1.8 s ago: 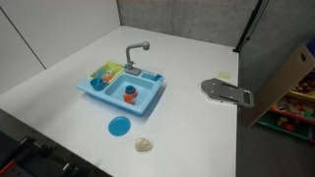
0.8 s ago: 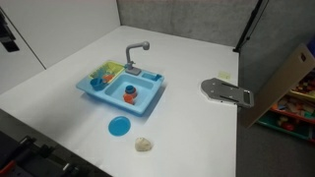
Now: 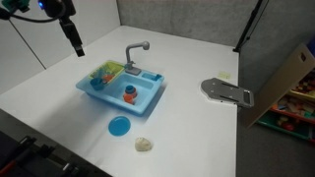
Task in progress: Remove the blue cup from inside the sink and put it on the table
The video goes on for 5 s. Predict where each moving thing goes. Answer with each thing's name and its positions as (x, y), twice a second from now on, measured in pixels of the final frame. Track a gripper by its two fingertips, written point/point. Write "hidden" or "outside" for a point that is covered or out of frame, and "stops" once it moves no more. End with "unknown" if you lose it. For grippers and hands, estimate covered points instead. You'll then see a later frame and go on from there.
gripper: (81, 56)/(76, 48) (104, 64)/(99, 56) (105, 65)/(100, 57) (115, 68)/(110, 59) (125, 77)/(120, 68) (131, 83)/(126, 73) (131, 84)/(125, 75) (130, 87)/(125, 78) (130, 89)/(126, 80) (129, 87)/(128, 84) (131, 82)/(130, 81)

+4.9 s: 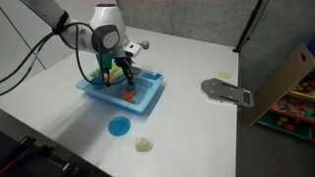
small blue cup: (131, 86) (128, 77) (125, 80) (121, 89) (119, 98) (123, 108) (124, 109) (136, 110) (151, 113) (162, 118) (165, 126)
gripper: (131, 83)/(130, 82) (129, 73)/(129, 73) (122, 67)/(122, 66) (117, 78)/(117, 77) (119, 95)/(119, 94) (123, 103)/(123, 102) (123, 104)/(123, 103) (135, 104)/(135, 103) (151, 108)/(151, 107) (163, 113)/(163, 112) (166, 121)/(166, 120)

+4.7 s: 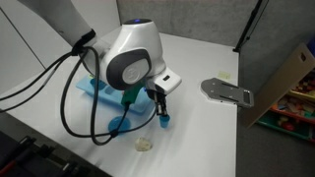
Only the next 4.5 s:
small blue cup: (164, 121) (165, 128) (165, 132) stops
gripper: (165, 116)/(165, 115) (166, 123)/(166, 122) (166, 127)/(166, 126) (166, 128)/(166, 126) (166, 125)/(167, 113) (153, 110)/(152, 94) (132, 97)/(127, 83) (105, 83)/(98, 71) (74, 68)/(65, 58) (52, 43)/(44, 35)

